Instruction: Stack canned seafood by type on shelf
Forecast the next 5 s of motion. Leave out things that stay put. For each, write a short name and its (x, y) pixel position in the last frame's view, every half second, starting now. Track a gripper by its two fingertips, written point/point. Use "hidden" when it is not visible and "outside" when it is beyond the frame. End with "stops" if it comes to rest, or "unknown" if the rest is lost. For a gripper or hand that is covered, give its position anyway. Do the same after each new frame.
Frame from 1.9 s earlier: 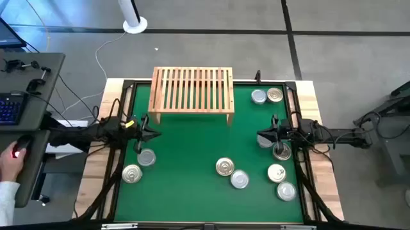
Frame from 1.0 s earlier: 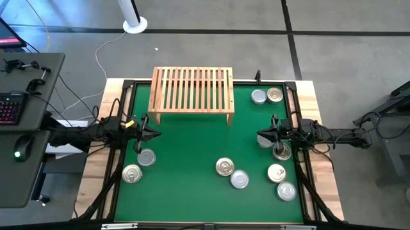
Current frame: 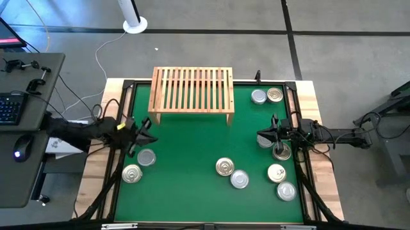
gold pull-tab can: (225, 167) (225, 167) (225, 167) (225, 167) (225, 167) (220, 164) (211, 162) (212, 162) (216, 162) (220, 164) (221, 165)
robot's left gripper: (158, 140)/(158, 140) (174, 144)/(174, 144) (203, 147)/(204, 151) (219, 157)/(216, 170) (224, 162)/(220, 176) (220, 160)/(217, 175) (202, 159)/(203, 174) (200, 157)/(203, 171) (211, 156)/(212, 170) (219, 157)/(219, 172) (224, 157)/(222, 173)

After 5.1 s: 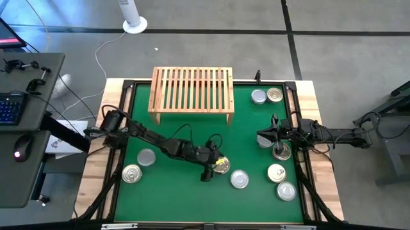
gold pull-tab can: (221, 165) (217, 164) (206, 163) (195, 160) (198, 159) (203, 158) (208, 157) (212, 157) (212, 157) (211, 157) (207, 157)
robot's left gripper: (224, 157)/(222, 173) (219, 157)/(218, 173) (202, 154)/(203, 170) (183, 155)/(187, 170) (194, 154)/(199, 169) (203, 152)/(208, 167) (205, 151)/(209, 166) (204, 151)/(208, 166) (212, 150)/(215, 166) (214, 150)/(216, 166) (202, 153)/(205, 169)

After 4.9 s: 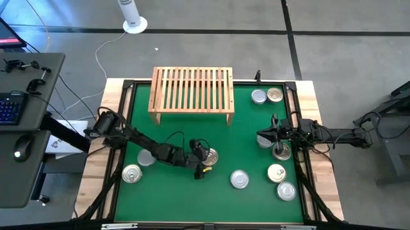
gold pull-tab can: (209, 157) (197, 158) (198, 158) (201, 159) (207, 159) (208, 159) stops
robot's left gripper: (206, 153)/(208, 168) (194, 152)/(199, 168) (187, 153)/(193, 168) (198, 154)/(202, 169) (203, 154)/(206, 169) (203, 154)/(206, 169) (203, 153)/(206, 169) (204, 153)/(207, 169) (205, 150)/(208, 165) (207, 151)/(210, 166) (207, 153)/(209, 168)
robot's right gripper: (257, 132)/(257, 132) (257, 132)/(257, 132) (257, 132)/(257, 132) (257, 132)/(257, 132) (257, 132)/(257, 132) (254, 134)/(254, 134) (244, 141)/(244, 141) (226, 148)/(226, 148) (215, 155)/(215, 154) stops

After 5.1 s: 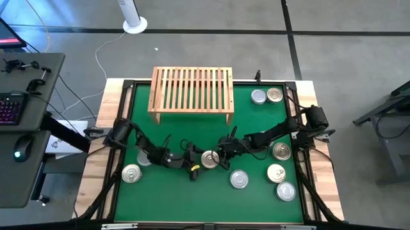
gold pull-tab can: (210, 159) (214, 162) (215, 157) (214, 159) (216, 157) (218, 155) (218, 154) (218, 154) (217, 156) (217, 157) (217, 160)
robot's left gripper: (207, 153)/(209, 168) (213, 154)/(215, 170) (212, 151)/(214, 166) (212, 151)/(214, 167) (213, 151)/(215, 166) (212, 150)/(215, 165) (213, 149)/(215, 164) (211, 148)/(213, 163) (214, 149)/(216, 164) (215, 150)/(216, 164) (218, 153)/(219, 169)
robot's right gripper: (215, 155)/(215, 155) (215, 155)/(215, 155) (222, 148)/(222, 148) (218, 152)/(218, 152) (217, 151)/(217, 151) (230, 148)/(230, 148) (230, 149)/(230, 149) (228, 150)/(228, 150) (222, 150)/(222, 150) stops

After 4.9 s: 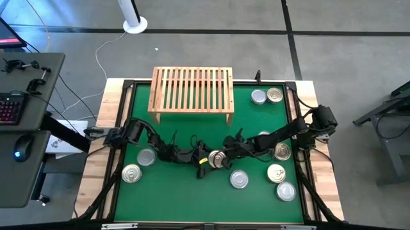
gold pull-tab can: (217, 159) (218, 162) (203, 141) (185, 113) (177, 99) (169, 85) (165, 76) (163, 79) (164, 80) stops
robot's left gripper: (217, 153)/(217, 169) (219, 155)/(222, 171) (204, 143)/(213, 157) (166, 87)/(180, 96) (157, 76)/(171, 82) (159, 77)/(174, 82) (158, 75)/(173, 81) (157, 79)/(172, 85) (158, 79)/(172, 86) stops
robot's right gripper: (220, 152)/(220, 152) (222, 152)/(222, 152) (236, 147)/(237, 147) (236, 149)/(237, 149) (236, 149)/(236, 149) (236, 149)/(236, 149) (236, 149)/(236, 149) (233, 149)/(233, 149) (226, 146)/(226, 146) stops

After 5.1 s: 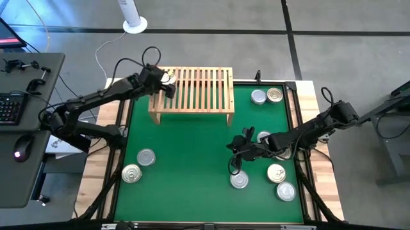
gold pull-tab can: (167, 79) (165, 81) (167, 81) (170, 81) (171, 82) (171, 82) (171, 83) (171, 82) (169, 79) (165, 73) (163, 69)
robot's left gripper: (161, 78)/(174, 85) (159, 80)/(172, 87) (160, 79)/(173, 89) (165, 76)/(177, 87) (166, 78)/(177, 89) (150, 74)/(163, 84) (167, 80)/(178, 92) (168, 76)/(175, 84) (172, 80)/(172, 80) (162, 70)/(162, 70) (165, 70)/(165, 70)
robot's right gripper: (226, 146)/(226, 146) (222, 143)/(222, 143) (190, 95)/(190, 95) (175, 78)/(175, 78) (178, 82)/(178, 82) (173, 80)/(173, 80) (195, 84)/(195, 84) (222, 114)/(222, 114) (224, 123)/(224, 123) stops

